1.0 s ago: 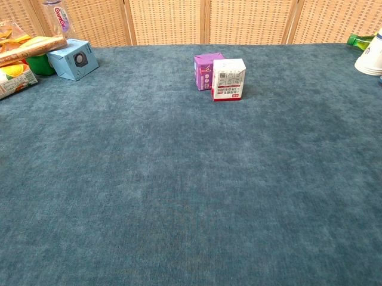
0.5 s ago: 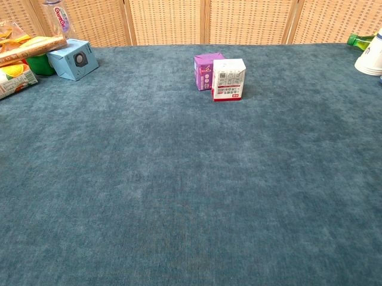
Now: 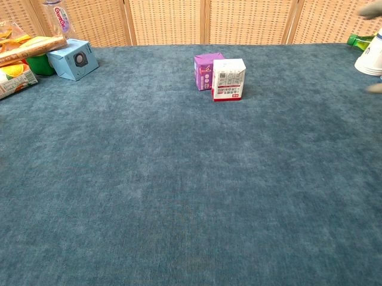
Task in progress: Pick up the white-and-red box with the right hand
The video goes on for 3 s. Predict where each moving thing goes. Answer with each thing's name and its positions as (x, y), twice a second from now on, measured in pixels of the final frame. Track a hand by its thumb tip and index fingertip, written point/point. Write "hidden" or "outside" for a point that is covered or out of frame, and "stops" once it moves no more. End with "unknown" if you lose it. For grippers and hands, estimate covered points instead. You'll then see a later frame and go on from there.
white-and-red box: (229, 80) (229, 80) (229, 80) (229, 80) (229, 80) (235, 78) (243, 46)
five-fingered robot hand: (368, 89)/(358, 12) (279, 88)/(269, 25) (243, 92)/(235, 38) (230, 100)/(225, 50) (227, 94)/(225, 60) (233, 89)/(238, 60) (241, 58)/(251, 25)

